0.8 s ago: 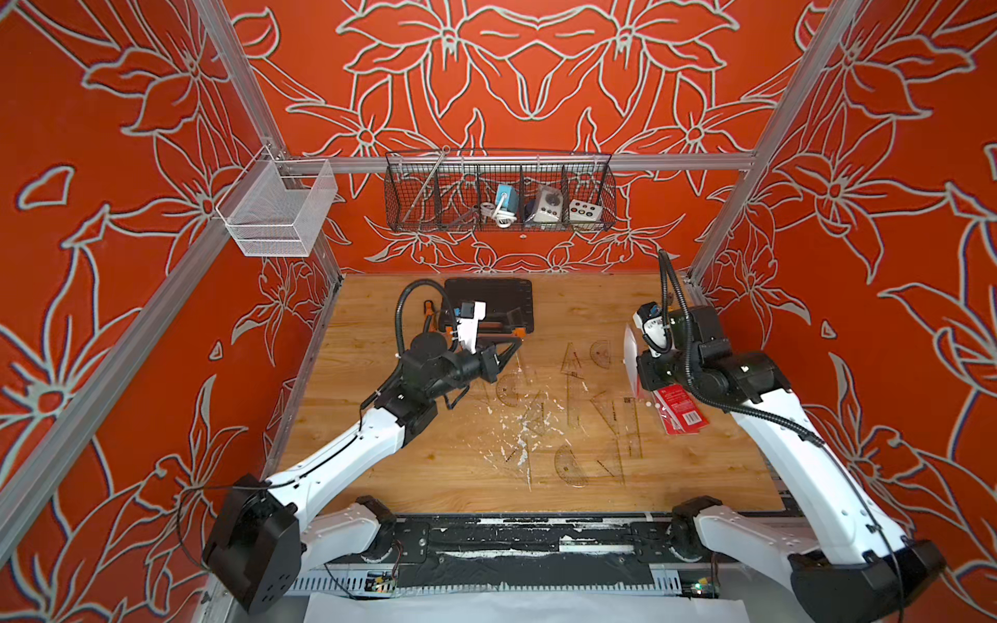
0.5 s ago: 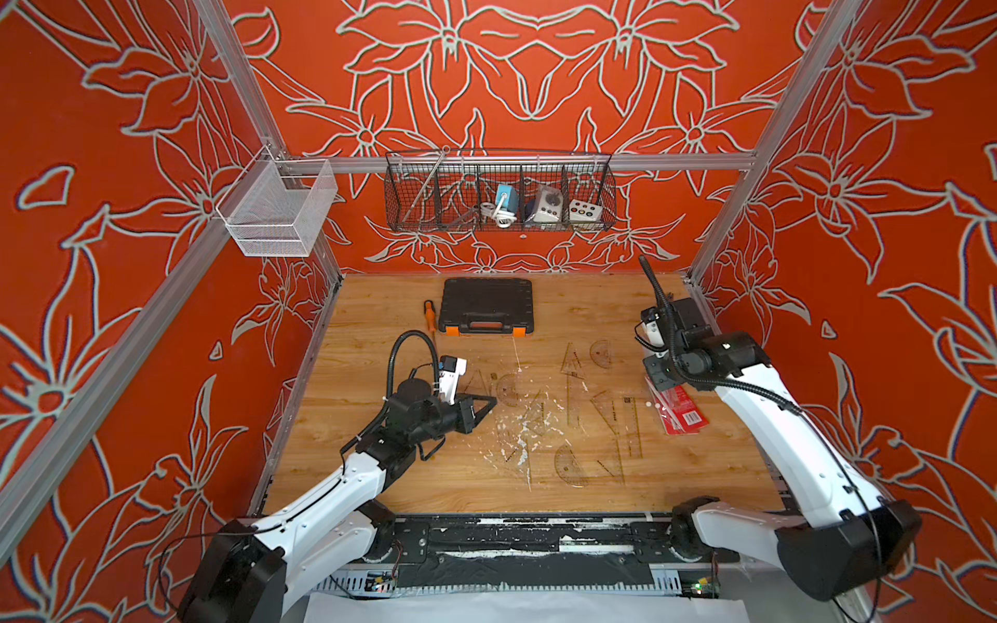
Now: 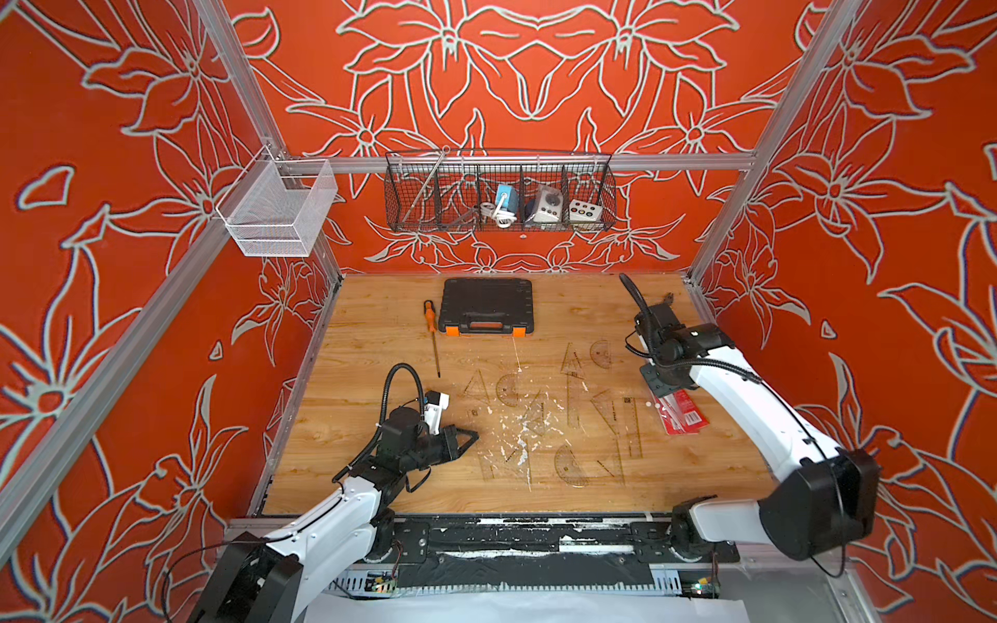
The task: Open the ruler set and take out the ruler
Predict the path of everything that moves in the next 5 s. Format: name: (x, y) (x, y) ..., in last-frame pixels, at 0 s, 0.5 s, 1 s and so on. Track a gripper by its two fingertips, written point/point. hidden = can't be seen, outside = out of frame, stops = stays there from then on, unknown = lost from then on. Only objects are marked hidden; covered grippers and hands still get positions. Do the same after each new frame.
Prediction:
robot's left gripper: (477, 437)/(477, 437) (471, 444)/(471, 444) (462, 444)/(470, 440) (482, 403)/(489, 402) (550, 404)/(550, 404) (580, 408)/(580, 408) (581, 413)/(581, 413) (582, 414)/(582, 414) (581, 414)/(581, 414) (572, 373)/(580, 376) (422, 370)/(451, 366)
robot's right gripper: (671, 380)/(672, 380) (679, 391)/(682, 390) (655, 389)/(672, 384) (614, 372)/(628, 368) (589, 373)/(601, 371) (586, 385)/(597, 383) (585, 390)/(595, 387) (578, 374)/(588, 371) (568, 356)/(578, 353) (582, 334)/(600, 329) (602, 364)/(639, 357)

